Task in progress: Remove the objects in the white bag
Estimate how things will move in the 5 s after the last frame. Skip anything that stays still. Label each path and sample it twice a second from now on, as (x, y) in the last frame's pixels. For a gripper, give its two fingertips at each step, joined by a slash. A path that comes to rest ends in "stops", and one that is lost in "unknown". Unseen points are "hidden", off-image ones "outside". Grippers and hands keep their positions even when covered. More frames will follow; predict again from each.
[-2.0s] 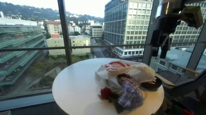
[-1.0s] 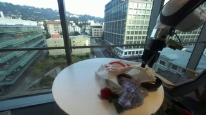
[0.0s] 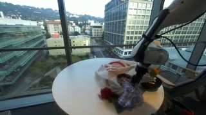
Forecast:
gripper: (137, 83)/(133, 87) (130, 80)/(127, 87) (128, 77)/(128, 86) (122, 72)/(122, 81) (121, 69)/(120, 78) (121, 69)/(119, 77) (122, 71)/(120, 79) (121, 76)/(120, 79) (123, 78)/(122, 79) (128, 79)/(128, 80) (130, 78)/(129, 78)

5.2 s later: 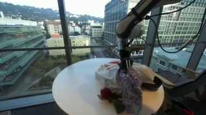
white plastic bag with red logo: (123, 76) (120, 73) (117, 72) (118, 73) (118, 74) (121, 77) (120, 78) (116, 77) (113, 77) stops
purple checkered cloth: (131, 90) (124, 82) (117, 77) (119, 78) (120, 79) (124, 85) (115, 84) (106, 88) (101, 91) (101, 94) (101, 95)
red plush radish with green leaves: (112, 99) (110, 99) (107, 99) (108, 99) (108, 98) (108, 99) hidden (108, 103) stops
brown plush toy: hidden (117, 68) (113, 61) (113, 63) (114, 66) (115, 69) (107, 67) (98, 69) (95, 72) (96, 77) (96, 77)
gripper: (128, 75)/(127, 75) (121, 64)/(120, 64) (115, 55)/(114, 55) (112, 50)/(111, 50) (119, 59)/(118, 58) (125, 58)/(124, 57) (115, 57)/(114, 55) (101, 57)/(100, 56) (99, 72)/(99, 72) (103, 77)/(100, 77) (108, 68)/(103, 68)

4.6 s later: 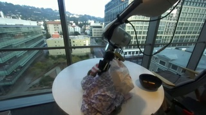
white plastic bag with red logo: (113, 78) (113, 77) (112, 76) (112, 76) (112, 76) (112, 75) (111, 74) (111, 73) (111, 70) (113, 67) (116, 67)
purple checkered cloth: (101, 94) (101, 95) (101, 95) (101, 95) (101, 95) (101, 95) (101, 95) (103, 95) (104, 96) (107, 95) (108, 95)
brown plush toy: (96, 77) (96, 77) (96, 77) (96, 77) (96, 77) (97, 77) (97, 77) (99, 77) (103, 78) (113, 79) (120, 79)
gripper: (103, 76)/(100, 76) (111, 68)/(107, 69) (123, 74)/(121, 80) (123, 70)/(122, 78) (123, 74)/(121, 82) (120, 83)/(120, 92) (118, 84)/(118, 94) (118, 87)/(118, 91) (124, 79)/(124, 79) (129, 66)/(129, 67) (137, 60)/(137, 60)

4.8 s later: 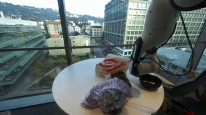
white plastic bag with red logo: (115, 66) (117, 67) (118, 67) (119, 67) (118, 67) (119, 67) stops
gripper: (135, 61)/(135, 61) (136, 60)/(136, 61) (142, 66)/(139, 70) (139, 69)/(133, 75) (130, 65)/(124, 71) (125, 66)/(120, 72) (123, 73)/(119, 78) (126, 73)/(123, 79) (127, 73)/(123, 77) (128, 77)/(124, 81) (127, 76)/(124, 80)

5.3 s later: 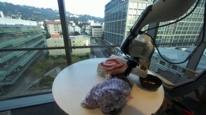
dark rectangular block: hidden hidden hidden hidden hidden hidden hidden hidden (118, 76) (119, 75) (122, 73)
gripper: (127, 75)/(124, 80) (126, 72)/(123, 76) (127, 75)/(123, 79) (127, 75)/(123, 79) (125, 71)/(121, 75) (126, 71)/(121, 74) (125, 74)/(121, 77) (123, 76)/(120, 79) (122, 75)/(120, 78) (125, 73)/(122, 76) (130, 71)/(127, 74)

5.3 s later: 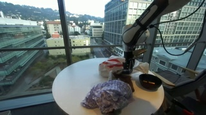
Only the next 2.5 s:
dark rectangular block: (123, 73) (129, 74) (138, 81) (142, 91) (142, 93) (144, 94)
gripper: (131, 71)/(128, 73) (137, 73)/(132, 74) (145, 75)/(139, 76) (151, 86)/(145, 86) (147, 86)/(140, 86) (143, 78)/(136, 80)

